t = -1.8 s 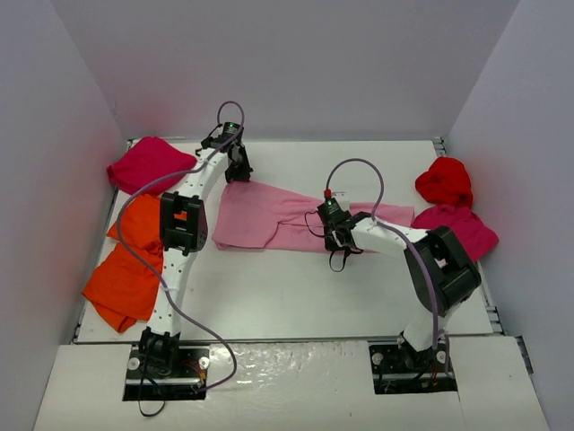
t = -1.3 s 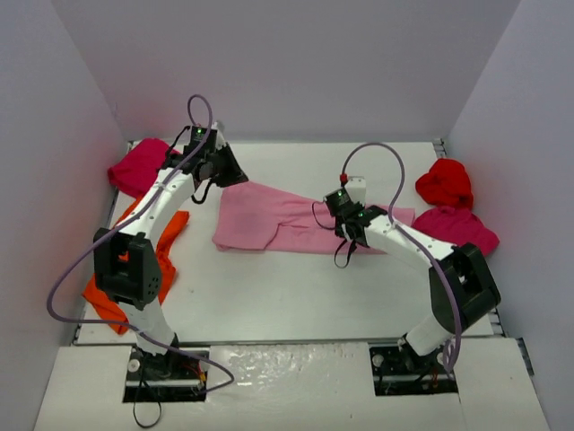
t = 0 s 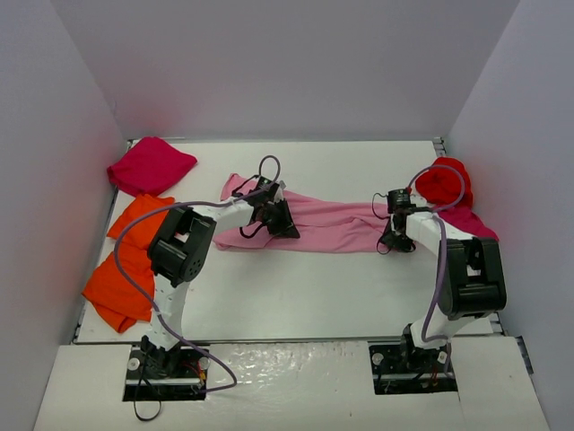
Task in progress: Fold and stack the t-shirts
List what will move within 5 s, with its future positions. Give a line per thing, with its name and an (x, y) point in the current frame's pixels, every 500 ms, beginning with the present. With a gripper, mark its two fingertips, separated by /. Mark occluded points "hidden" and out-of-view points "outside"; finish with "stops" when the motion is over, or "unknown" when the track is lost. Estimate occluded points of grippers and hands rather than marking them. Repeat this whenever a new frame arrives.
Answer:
robot's left gripper: (297, 236)/(299, 236) (298, 236)/(299, 236) (298, 236)/(299, 236) (298, 236)/(299, 236) (298, 236)/(299, 236) (297, 237)/(299, 237) (297, 237)/(299, 237) (291, 235)/(293, 234) (278, 228)/(280, 228) (262, 205)/(264, 205) (247, 218)/(249, 217)
robot's right gripper: (389, 246)/(398, 249) (390, 230)/(400, 234) (390, 238)/(400, 242) (393, 243)/(395, 244) (402, 240)/(405, 241) (415, 238)/(418, 239) (411, 237)/(426, 243) (408, 230)/(411, 231) (386, 238)/(388, 239) (382, 234)/(385, 235) (380, 230)/(382, 231)

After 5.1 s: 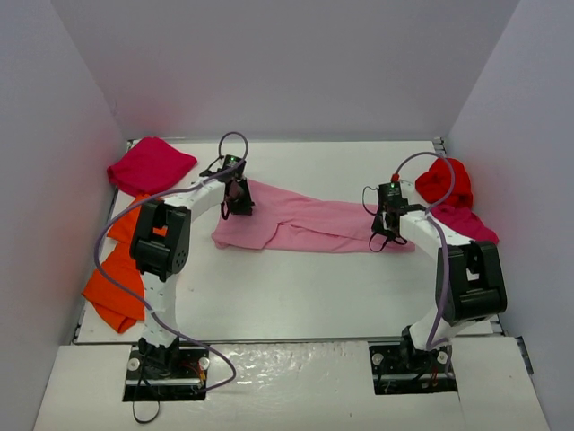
light pink t-shirt: (300, 222) (300, 222) (300, 222) (300, 222) (300, 222) (300, 222) (300, 222) (300, 222) (301, 221) (304, 215) (308, 209)
robot's left gripper: (249, 214)/(251, 213) (272, 205)/(273, 203) (289, 169)/(286, 149) (282, 129)/(263, 114) (263, 142)/(231, 131) (244, 175)/(228, 179) (251, 198)/(254, 197) (254, 222)/(256, 222) (257, 205)/(259, 205) (256, 216)/(258, 215) (258, 198)/(260, 198)
robot's right gripper: (380, 230)/(382, 231) (377, 225)/(379, 226) (373, 221)/(375, 222) (337, 207)/(363, 217) (317, 169)/(316, 186) (302, 182)/(301, 198) (348, 205)/(355, 206) (365, 250)/(367, 250) (364, 255)/(367, 256) (362, 246)/(364, 247) (371, 232)/(373, 233)

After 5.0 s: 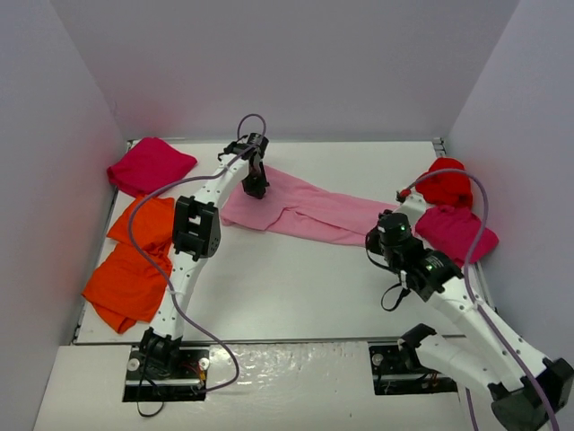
light pink t-shirt: (308, 209) (303, 210) (301, 209) (297, 208) (289, 207) (275, 214) (275, 233) (274, 241) (274, 241) (275, 239) (276, 236)
robot's left gripper: (258, 199)/(260, 198) (240, 199)/(242, 198) (233, 191)/(235, 191) (214, 182)/(216, 181) (195, 196)/(197, 195) (193, 203)/(195, 202) (198, 208)/(201, 207) (198, 227)/(200, 226) (197, 249)/(200, 248) (190, 261)/(192, 261) (190, 265)/(193, 264)
robot's right gripper: (369, 232)/(372, 233) (363, 218)/(366, 219) (368, 221)/(371, 222) (369, 233)/(372, 233) (354, 230)/(356, 230) (326, 255)/(329, 255) (270, 314)/(273, 313) (248, 266)/(251, 265) (242, 205)/(244, 204) (251, 195)/(253, 195) (278, 183)/(280, 182)

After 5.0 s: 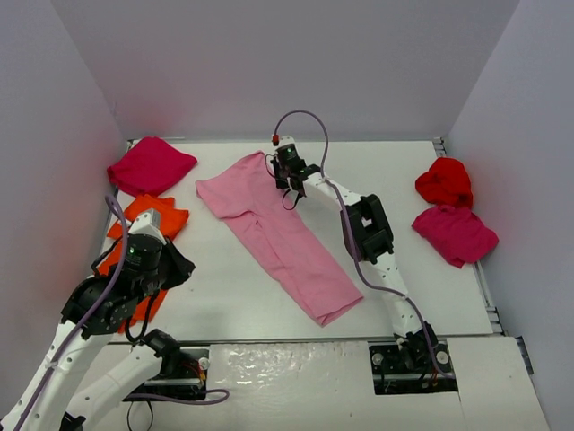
light pink t-shirt: (276, 236) (273, 238) (273, 239) (289, 231) (300, 226) (300, 226) (300, 226) (304, 225) (314, 223) stops
robot's left gripper: (191, 265)/(193, 264) (192, 266)/(194, 265) (192, 266)/(194, 265) (189, 270)/(191, 269) (188, 275)/(191, 275) (194, 274)/(196, 273) (192, 275)/(195, 274) (193, 276)/(196, 275) (194, 276)/(196, 275) (189, 278)/(201, 275) (232, 271)/(253, 264)
robot's right gripper: (278, 183)/(280, 182) (259, 192)/(261, 191) (265, 191)/(267, 191) (296, 180)/(299, 179) (362, 176)/(364, 177) (290, 141)/(292, 140) (286, 172)/(289, 172) (294, 176)/(297, 175) (319, 170)/(322, 170) (295, 162)/(324, 159) (335, 211)/(357, 219)

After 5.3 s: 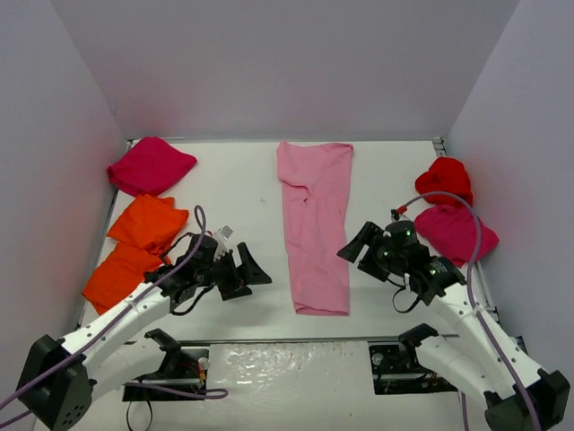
robot's left gripper: (252, 290)/(270, 279) (289, 298)/(309, 290) (308, 291)/(325, 281) (284, 283)/(305, 275) (256, 279)/(279, 270) (265, 300)/(283, 287) (289, 311)/(304, 296) (323, 307)/(333, 293) (314, 308)/(328, 294) (290, 304)/(308, 292) (285, 312)/(305, 301)
robot's right gripper: (339, 253)/(357, 265) (345, 295)/(363, 310) (334, 292)/(353, 306) (332, 291)/(349, 303) (335, 298)/(353, 310) (334, 295)/(353, 305) stops

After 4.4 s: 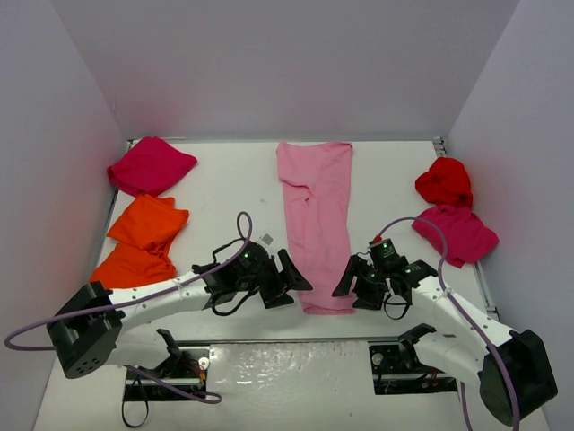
robot's left gripper: (294, 300)/(311, 287) (285, 311)/(304, 299) (297, 313)/(315, 301) (297, 313)/(316, 301) (298, 312)/(316, 300) (298, 312)/(316, 300) (299, 311)/(317, 299) (304, 309)/(317, 300) (299, 311)/(308, 305) (305, 309)/(314, 302) (309, 308)/(318, 301)
robot's right gripper: (333, 295)/(352, 305) (333, 295)/(352, 305) (332, 294)/(352, 304) (336, 300)/(356, 310) (341, 308)/(363, 318) (335, 303)/(356, 313) (334, 301)/(353, 310) stops

